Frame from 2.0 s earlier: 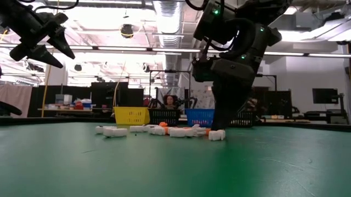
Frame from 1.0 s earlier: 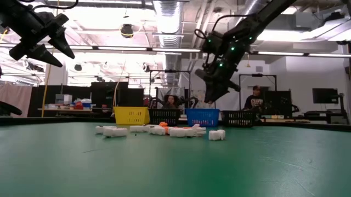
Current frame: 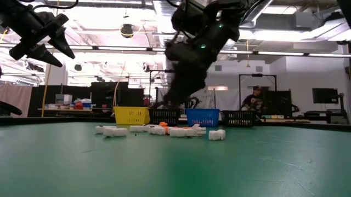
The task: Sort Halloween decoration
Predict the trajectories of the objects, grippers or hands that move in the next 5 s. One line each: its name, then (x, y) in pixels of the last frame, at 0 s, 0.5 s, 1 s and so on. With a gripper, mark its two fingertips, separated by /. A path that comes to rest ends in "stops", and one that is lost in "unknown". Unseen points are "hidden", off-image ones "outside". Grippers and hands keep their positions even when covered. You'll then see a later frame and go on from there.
orange Halloween decoration: (163, 125) (163, 125) (168, 126) (173, 118) (184, 96) (204, 99) hidden hidden hidden hidden hidden
orange Halloween decoration: (186, 130) (186, 130) (186, 130) (186, 130) (186, 130) (186, 130) (186, 130) (187, 129) (187, 129) (192, 127) (192, 112)
robot's right gripper: (168, 100)/(173, 104) (152, 127)/(164, 132) (163, 132)/(168, 134) (162, 115)/(162, 115) (182, 96)/(183, 96) (199, 99)/(203, 100) (186, 96)/(193, 98) (185, 106)/(191, 109) (183, 126)/(190, 128) (196, 138)/(201, 139) (189, 123)/(191, 124)

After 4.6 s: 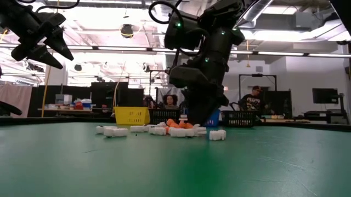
orange Halloween decoration: (192, 126) (192, 108) (201, 90) hidden hidden hidden hidden hidden hidden hidden hidden
orange Halloween decoration: (186, 126) (186, 126) (186, 126) (186, 126) (186, 126) (186, 126) (186, 126) (185, 127) (185, 128) (191, 104) (206, 98)
robot's right gripper: (197, 139)/(200, 139) (186, 111)/(187, 112) (197, 91)/(199, 91) (200, 92)/(210, 95) (183, 85)/(191, 91) (187, 91)/(191, 97) (184, 119)/(187, 121) (184, 126)/(186, 127) (191, 140)/(192, 141) (188, 102)/(189, 103) (199, 96)/(202, 96)

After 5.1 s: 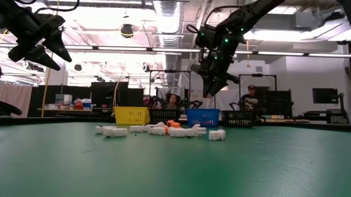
orange Halloween decoration: (174, 124) (174, 124) (174, 124) (175, 125) (179, 116) (187, 91) (206, 106) hidden hidden hidden hidden
robot's right gripper: (203, 97)/(208, 98) (190, 92)/(197, 96) (169, 102)/(177, 105) (170, 128)/(180, 129) (183, 133)/(185, 133) (184, 85)/(186, 86) (201, 102)/(207, 103) (188, 96)/(196, 100) (171, 83)/(171, 86) (166, 105)/(165, 107) (172, 125)/(170, 125)

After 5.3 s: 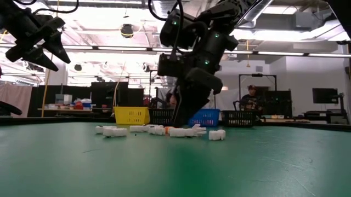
orange Halloween decoration: (171, 130) (171, 130) (171, 129) (171, 129) (170, 129) (169, 128) (169, 128) (173, 102) (200, 82) hidden hidden
robot's right gripper: (173, 128)/(171, 127) (180, 130)/(180, 130) (171, 115)/(171, 115) (167, 98)/(166, 100) (166, 107)/(163, 109) (175, 132)/(172, 131) (175, 133)/(175, 132) (176, 102)/(176, 102) (201, 82)/(202, 82) (203, 93)/(205, 93) (186, 85)/(191, 90)

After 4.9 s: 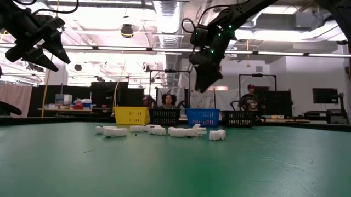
white Halloween decoration: (151, 127) (151, 127) (151, 127) (150, 127) (133, 101) (137, 87) hidden hidden hidden hidden hidden
robot's right gripper: (195, 91)/(200, 93) (150, 79)/(150, 82) (149, 127)/(150, 127) (152, 132)/(152, 131) (137, 109)/(137, 109) (136, 79)/(136, 80) (137, 91)/(143, 94) (122, 78)/(127, 85) (132, 95)/(131, 99) (140, 127)/(138, 128) (140, 139)/(139, 138)

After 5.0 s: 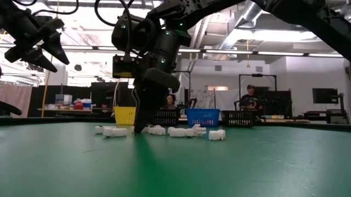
white Halloween decoration: (140, 129) (136, 118) (127, 94) (133, 87) (139, 80) hidden hidden hidden hidden hidden hidden
robot's right gripper: (140, 139)/(139, 138) (133, 119)/(133, 119) (123, 91)/(124, 92) (131, 71)/(132, 72) (137, 78)/(139, 78) (135, 85)/(140, 87) (135, 88)/(143, 92) (162, 99)/(161, 102) (157, 116)/(149, 115) (159, 135)/(152, 132) (157, 136)/(156, 135)

